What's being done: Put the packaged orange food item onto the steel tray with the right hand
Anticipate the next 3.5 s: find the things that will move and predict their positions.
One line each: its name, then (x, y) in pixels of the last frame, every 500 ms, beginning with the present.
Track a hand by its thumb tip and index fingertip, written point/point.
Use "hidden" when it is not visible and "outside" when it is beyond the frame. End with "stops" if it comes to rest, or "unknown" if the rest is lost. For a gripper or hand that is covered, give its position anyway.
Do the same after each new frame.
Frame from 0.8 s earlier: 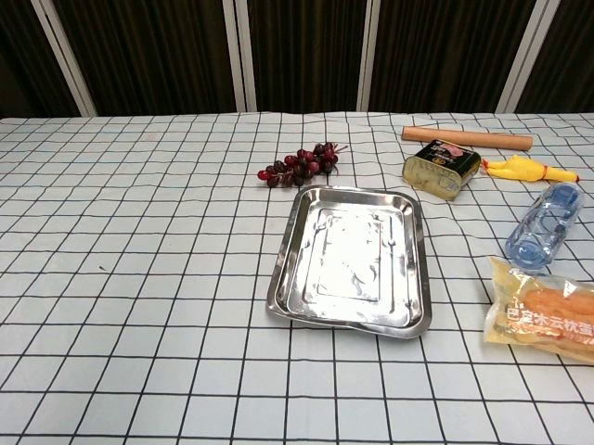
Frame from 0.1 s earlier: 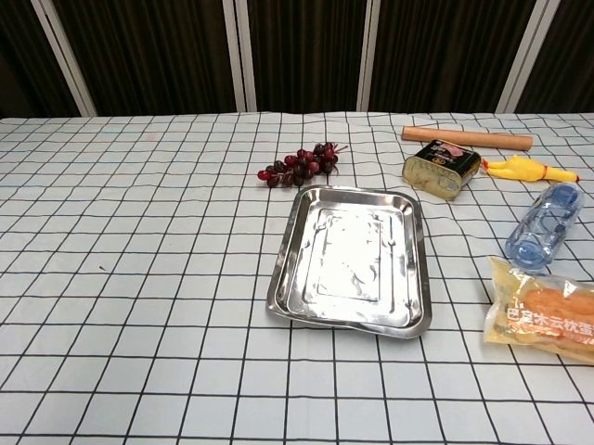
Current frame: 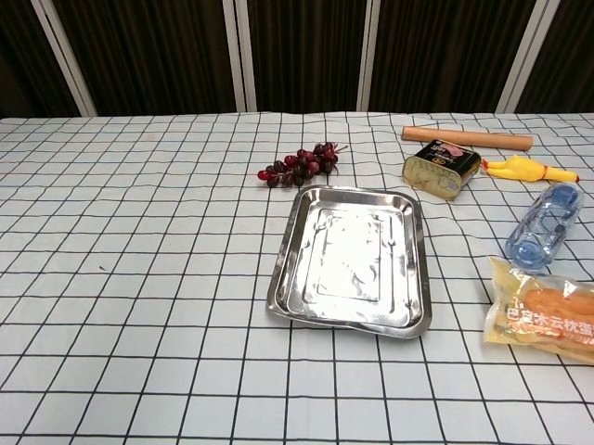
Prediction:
packaged orange cake: (560, 315) (560, 315) (560, 315) (556, 312) (536, 294) (453, 256) (371, 246) (362, 256)
right robot hand: outside (591, 358)/(546, 251) (578, 370)/(523, 261) (569, 346)/(523, 259) (549, 319)/(510, 233) (453, 274)/(416, 193) (365, 257)/(340, 187) (407, 260)/(361, 153)

